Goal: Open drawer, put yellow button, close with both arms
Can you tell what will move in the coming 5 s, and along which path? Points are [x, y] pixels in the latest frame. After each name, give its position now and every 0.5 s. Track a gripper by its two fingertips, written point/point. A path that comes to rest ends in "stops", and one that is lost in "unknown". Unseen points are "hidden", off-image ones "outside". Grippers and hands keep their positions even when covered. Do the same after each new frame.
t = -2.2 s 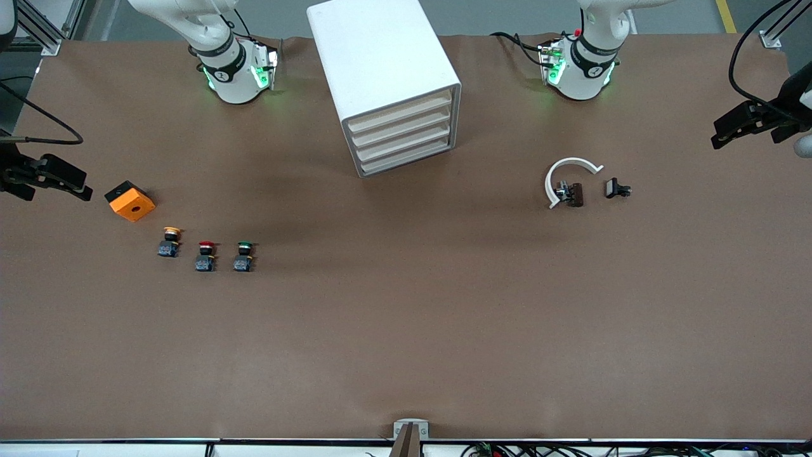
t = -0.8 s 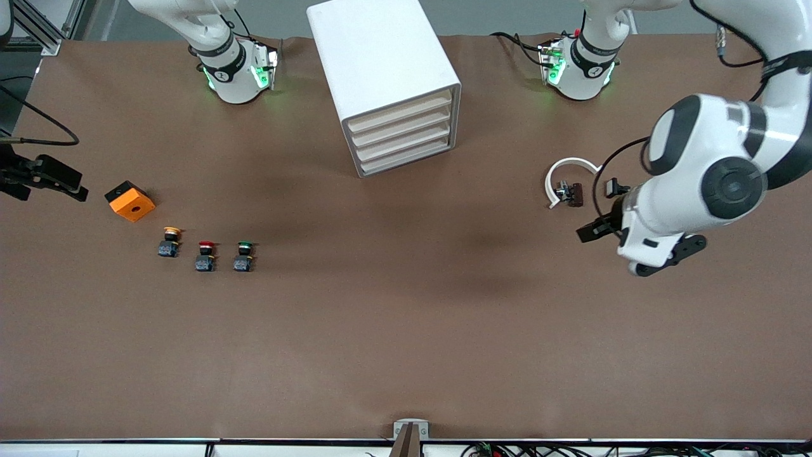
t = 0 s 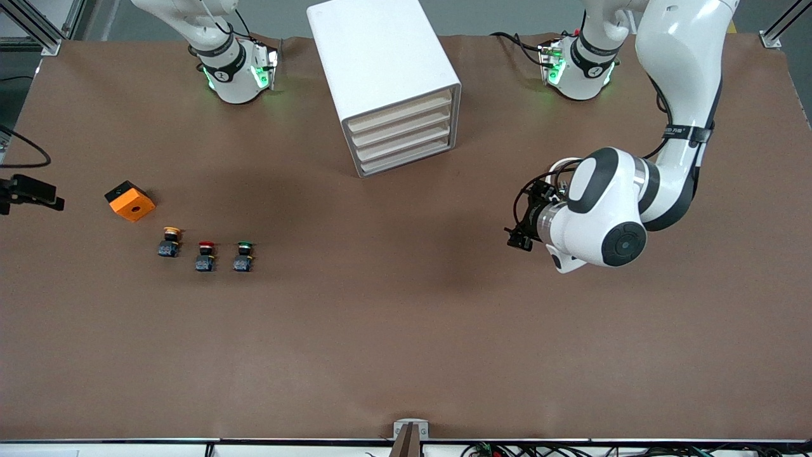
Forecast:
yellow push button: [169, 241] [169, 241] [169, 241] [169, 241] [169, 241] [169, 241] [169, 241] [166, 238] [165, 222] [178, 187] [249, 148]
white drawer: [391, 83] [391, 83] [391, 83] [391, 83] [391, 83] [391, 83] [391, 83] [396, 96] [401, 111] [406, 123] [408, 131]
robot's left gripper: [508, 228]/[524, 193] [474, 204]/[475, 170] [444, 175]/[443, 145] [421, 139]/[420, 120] [415, 123]/[413, 110] [414, 119]/[412, 106] [408, 107]/[407, 103] [412, 116]/[411, 112] [419, 137]/[418, 133] [421, 159]/[420, 155] [421, 163]/[420, 159]
robot's right gripper: [10, 211]/[61, 207] [56, 246]/[99, 242] [100, 251]/[138, 248] [131, 245]/[165, 244] [144, 247]/[177, 247] [153, 245]/[182, 245] [164, 245]/[178, 245] [165, 245]/[179, 245] [161, 229]/[177, 230] [163, 190]/[181, 195] [250, 144]/[268, 155]

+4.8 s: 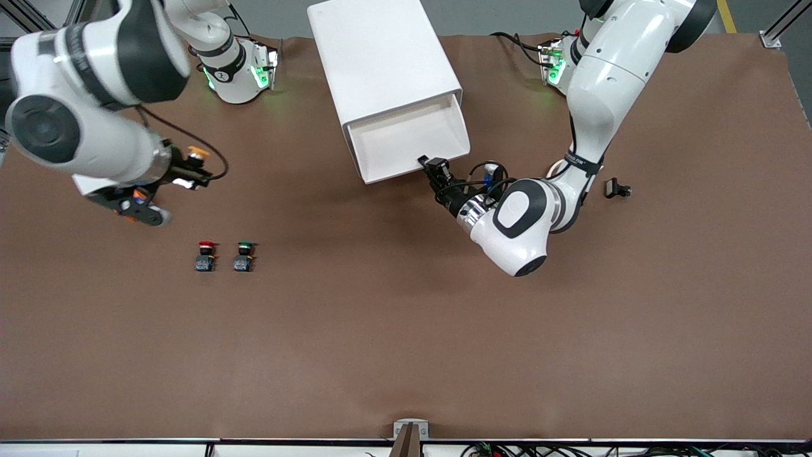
yellow push button: [192, 166] [315, 128] [369, 141] [399, 147] [414, 147] [416, 147] [417, 146] [417, 146] [417, 146] [413, 132] [406, 111]
white drawer: [407, 128] [409, 135] [412, 140] [412, 140] [412, 140] [412, 140] [412, 140] [412, 140] [412, 140] [407, 126] [399, 105]
robot's left gripper: [421, 162]/[420, 158] [423, 168]/[423, 164] [428, 180]/[426, 170] [436, 199]/[431, 173] [464, 217]/[455, 187] [485, 236]/[487, 200] [494, 237]/[518, 205] [471, 214]/[500, 192] [452, 193]/[484, 178] [433, 172]/[467, 162] [415, 143]/[449, 137]
robot's right gripper: [189, 167]/[208, 176] [308, 124]/[323, 138] [364, 139]/[374, 154] [396, 141]/[405, 156] [410, 142]/[418, 157] [412, 142]/[418, 157] [413, 131]/[425, 158] [407, 118]/[422, 153] [352, 105]/[376, 141] [257, 120]/[294, 149] [169, 144]/[212, 163]

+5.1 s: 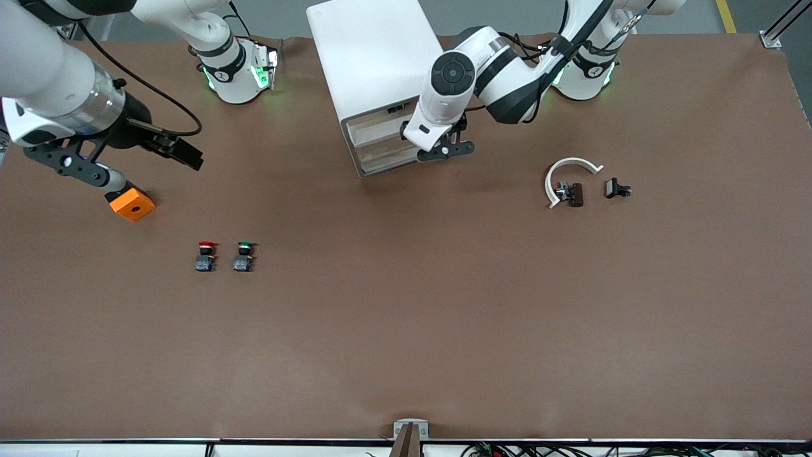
white drawer: [397, 99] [392, 87] stops
robot's left gripper: [413, 138]/[447, 132] [407, 128]/[441, 122] [425, 157]/[457, 144] [507, 213]/[537, 190] [598, 245]/[628, 222] [644, 248]/[683, 228] [686, 220]/[737, 206] [688, 172]/[740, 163] [675, 159]/[725, 154] [679, 145]/[730, 140] [690, 142]/[742, 137]
robot's right gripper: [156, 148]/[200, 166] [110, 167]/[156, 177] [66, 171]/[115, 178] [42, 171]/[91, 175] [14, 166]/[68, 170] stops

